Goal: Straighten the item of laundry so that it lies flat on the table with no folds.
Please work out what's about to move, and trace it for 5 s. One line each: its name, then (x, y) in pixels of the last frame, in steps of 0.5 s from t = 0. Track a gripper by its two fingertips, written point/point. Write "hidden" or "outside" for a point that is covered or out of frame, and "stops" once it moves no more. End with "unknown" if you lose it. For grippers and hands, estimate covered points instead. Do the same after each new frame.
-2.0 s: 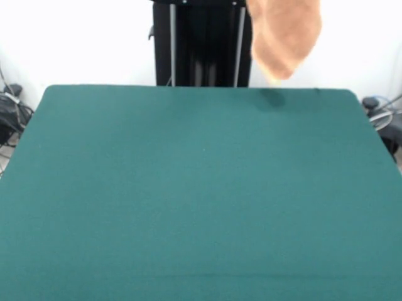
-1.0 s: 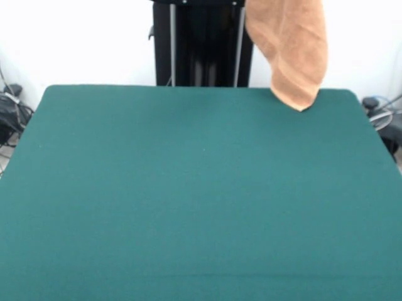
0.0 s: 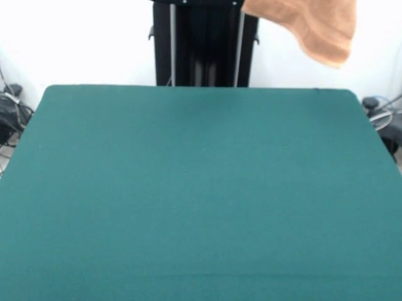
orange towel: (311, 8) (309, 13) (304, 27) (299, 33) (299, 33) (301, 28) (302, 22) (298, 26) (288, 35) (279, 44) (281, 44)

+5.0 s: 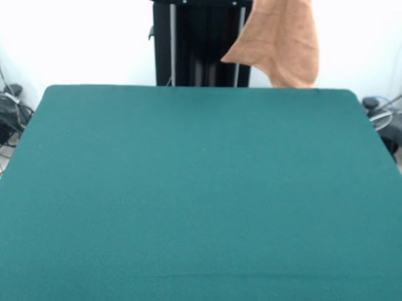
orange towel: (280, 44) (291, 49) (295, 55) (288, 61) (285, 62) (269, 72) (262, 77) (256, 78) (246, 79) (242, 80) (244, 84)
robot gripper: outside outside (309, 2)/(312, 3) (308, 7)/(312, 8) (305, 8)/(309, 8) (265, 26)/(270, 27) (247, 36)/(251, 37) (236, 37)/(240, 38) (221, 38)/(225, 40) (217, 40)/(221, 41) (222, 44)/(226, 45)

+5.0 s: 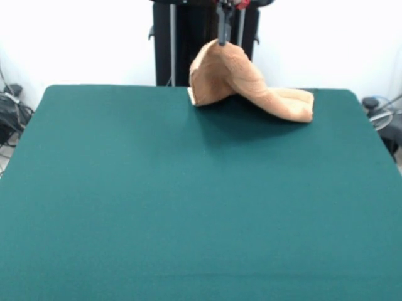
orange towel: (244, 84) (245, 93) (242, 100) (244, 108) (248, 115) (248, 119) (248, 122) (247, 124) (247, 126) (247, 128) (246, 131)
robot gripper: (222, 44)/(226, 45) (224, 51)/(229, 53) (220, 58)/(225, 59) (221, 70)/(226, 71) (234, 79)/(239, 80) (234, 90)/(238, 91) (233, 100)/(237, 101) (231, 110)/(236, 111) (229, 118)/(235, 119) (228, 121)/(234, 123) (229, 125)/(234, 126)

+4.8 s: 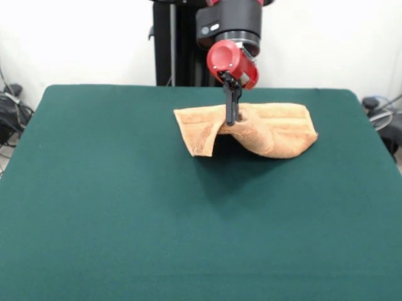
orange towel: (247, 129) (245, 133) (245, 135) (245, 136) (238, 146) (231, 157) stops
robot gripper: (230, 124)/(235, 125) (227, 127)/(233, 129) (227, 129)/(232, 130) (226, 132)/(231, 133) (224, 134)/(232, 138) (221, 132)/(234, 140) (206, 127)/(222, 134) (190, 103)/(210, 109) (191, 74)/(213, 81) (200, 75)/(227, 79) (210, 83)/(240, 83)

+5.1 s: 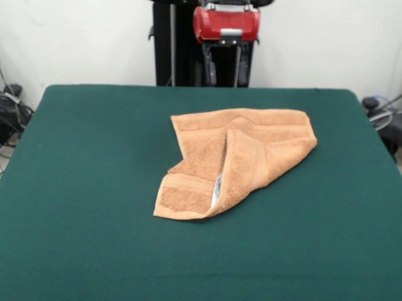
robot gripper: (212, 85)/(242, 84) (220, 86)/(252, 82) (233, 90)/(264, 85) (243, 93)/(273, 87) (245, 91)/(274, 84) (245, 90)/(273, 83) (241, 95)/(269, 89) (229, 102)/(258, 96) (212, 105)/(241, 99) (206, 108)/(235, 102) (203, 102)/(232, 97)

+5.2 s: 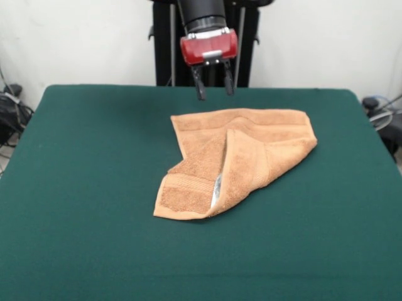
robot gripper: (202, 98)/(231, 94) (207, 89)/(234, 85) (213, 91)/(240, 85) (214, 95)/(242, 89) (212, 109)/(241, 102) (215, 126)/(244, 120) (220, 138)/(248, 132) (221, 141)/(249, 134) (218, 144)/(246, 137) (219, 144)/(247, 137) (216, 146)/(244, 140)

